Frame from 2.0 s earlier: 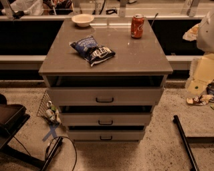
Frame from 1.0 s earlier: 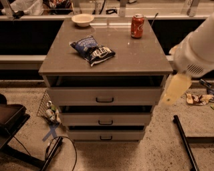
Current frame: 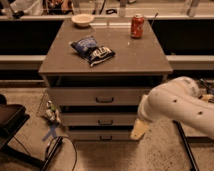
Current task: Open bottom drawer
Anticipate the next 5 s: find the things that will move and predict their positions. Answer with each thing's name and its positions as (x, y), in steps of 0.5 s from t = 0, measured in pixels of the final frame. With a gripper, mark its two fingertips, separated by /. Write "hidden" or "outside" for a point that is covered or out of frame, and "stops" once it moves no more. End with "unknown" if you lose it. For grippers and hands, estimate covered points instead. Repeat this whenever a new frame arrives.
robot gripper with yellow fingers: (133, 139)/(144, 96) (131, 137)/(142, 95) (129, 137)/(141, 95) (128, 150)/(137, 110) (127, 164)/(132, 125) (125, 165)/(130, 128) (123, 165)/(128, 130) (119, 168)/(124, 134) (114, 170)/(119, 141) (111, 168)/(113, 139) (107, 165)/(107, 138)

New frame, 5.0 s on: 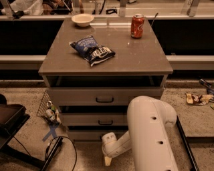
grey drawer with black handle: (106, 133) (106, 133) (106, 133) (106, 133) (106, 133) (106, 133) (106, 134) (106, 137) (105, 139) (105, 141) (105, 142)
robot gripper with yellow fingers: (107, 165)/(107, 138) (107, 165)/(106, 138) (107, 164)/(105, 138) (107, 163)/(105, 138) (106, 158)/(104, 138) (106, 154)/(104, 137) (106, 147)/(104, 139) (105, 150)/(104, 144) (105, 152)/(104, 148) (105, 155)/(104, 151) (105, 157)/(104, 153)

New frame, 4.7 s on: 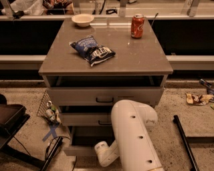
grey drawer with black handle: (105, 141) (105, 143) (105, 143) (105, 143) (105, 143) (105, 143) (105, 143) (105, 144) (105, 147) (105, 151) (105, 153)
robot gripper with yellow fingers: (105, 155)/(104, 152) (106, 158)/(104, 154) (108, 163)/(107, 159) (113, 164)/(112, 160) (117, 154)/(116, 150) (116, 145)/(115, 142) (115, 144)/(115, 140) (115, 148)/(115, 144) (118, 155)/(117, 152) (120, 162)/(120, 159) (121, 165)/(121, 162)

